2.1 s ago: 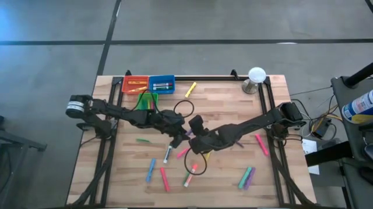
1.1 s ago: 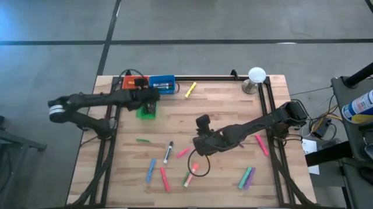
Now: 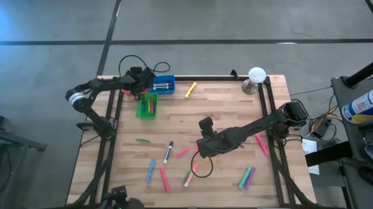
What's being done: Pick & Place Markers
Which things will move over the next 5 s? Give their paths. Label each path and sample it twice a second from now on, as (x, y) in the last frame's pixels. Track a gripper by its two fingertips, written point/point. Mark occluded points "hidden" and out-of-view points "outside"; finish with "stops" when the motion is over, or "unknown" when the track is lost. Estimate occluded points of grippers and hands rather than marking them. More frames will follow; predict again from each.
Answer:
purple highlighter: (249, 178) (249, 178) hidden hidden hidden hidden (264, 192) (269, 196) (269, 197) (268, 199) (266, 199)
teal highlighter: (245, 178) (245, 178) (245, 178) (245, 178) hidden hidden hidden (249, 178) (253, 181) stops
robot's left gripper: (138, 80)/(138, 84) (155, 87)/(155, 87) (164, 108)/(164, 108) (163, 109)/(163, 110) stops
robot's right gripper: (202, 133)/(202, 132) (210, 133)/(210, 131) (230, 144)/(231, 142) (244, 167)/(245, 162) (246, 178)/(245, 171) (245, 178)/(244, 172) (244, 172)/(242, 165) (255, 176)/(254, 170) (260, 178)/(259, 172) (265, 187)/(265, 180) (274, 196)/(274, 184)

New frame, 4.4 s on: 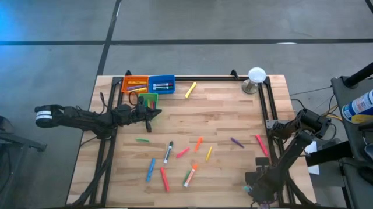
purple highlighter: (269, 199) (267, 199) (265, 199) (263, 199) (256, 196) (249, 193) (212, 154) (185, 130) (178, 129) (175, 128) hidden
robot's left gripper: (162, 111)/(162, 111) (162, 111)/(162, 111) (161, 111)/(161, 111) (161, 111)/(161, 111) (161, 111)/(161, 111) (161, 112)/(161, 112) (164, 119)/(164, 119) (168, 125)/(168, 129) (173, 131)/(174, 135) (174, 132)/(175, 136) (154, 108)/(154, 110)
robot's right gripper: (263, 184)/(263, 177) (275, 195)/(274, 184) (272, 197)/(270, 185) (267, 193)/(266, 184) (264, 191)/(264, 188) (255, 190)/(255, 188) (211, 137)/(211, 136) (190, 126)/(189, 125) (181, 124)/(180, 123) (178, 125)/(177, 123) (192, 127)/(191, 123)

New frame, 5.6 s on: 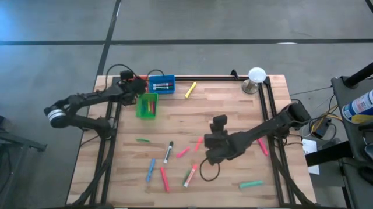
green crayon: (186, 177) (186, 177) (186, 177) (186, 177) (186, 177) (186, 177) (186, 177) (186, 177) (186, 177) (187, 175) (180, 168)
robot's left gripper: (129, 83)/(130, 85) (132, 83)/(133, 86) (131, 83)/(132, 85) (132, 77)/(134, 81) (134, 78)/(136, 81) (155, 79)/(155, 79) (158, 102)/(158, 102) stops
robot's right gripper: (211, 125)/(211, 124) (213, 125)/(213, 124) (213, 125)/(213, 124) (212, 125)/(213, 124) (212, 125)/(212, 124) (216, 124)/(216, 123) (211, 128)/(211, 127) (199, 157)/(199, 151) (197, 169)/(194, 163) (195, 171)/(194, 167) (197, 166)/(196, 165)

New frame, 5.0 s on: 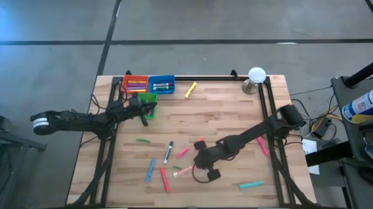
white marker with orange cap: (185, 171) (177, 128) (170, 86) (165, 88) stops
robot's left gripper: (157, 103)/(157, 103) (156, 101)/(156, 101) (156, 102)/(156, 102) (156, 103)/(156, 103) (156, 103)/(156, 103) (156, 104)/(157, 104) (158, 106)/(158, 106) (158, 127)/(158, 127) (153, 151)/(156, 154) (151, 164)/(155, 167) (151, 165)/(155, 168)
robot's right gripper: (197, 166)/(196, 165) (190, 107)/(190, 106) (181, 89)/(181, 88) (174, 86)/(174, 86) (175, 88)/(175, 86) (179, 91)/(179, 91) (199, 104)/(199, 104) (213, 109)/(213, 108) stops

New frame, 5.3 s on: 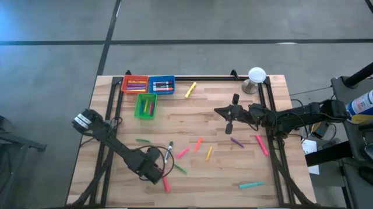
robot's left gripper: (150, 165)/(153, 168) (146, 151)/(147, 153) (148, 104)/(148, 106) (135, 83)/(136, 84) (135, 82)/(136, 86) (142, 85)/(143, 87) (150, 123)/(150, 123) (150, 134)/(150, 134) (151, 139)/(151, 143) (148, 142)/(149, 145) (154, 124)/(154, 125)

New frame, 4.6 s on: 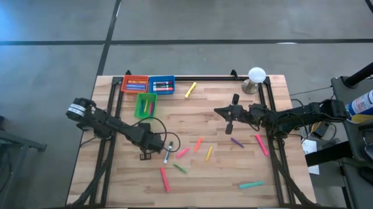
robot's left gripper: (148, 142)/(148, 144) (154, 115)/(155, 115) (150, 99)/(151, 100) (152, 94)/(154, 96) (161, 102)/(162, 102) (157, 105)/(157, 106) stops
robot's right gripper: (214, 110)/(214, 110) (214, 110)/(214, 110) (214, 110)/(214, 110) (214, 110)/(214, 110) (214, 110)/(214, 110) (213, 124)/(213, 123) (214, 134)/(214, 129) (214, 134)/(214, 129) (213, 138)/(212, 134) (210, 144)/(210, 142) (213, 152)/(211, 146)

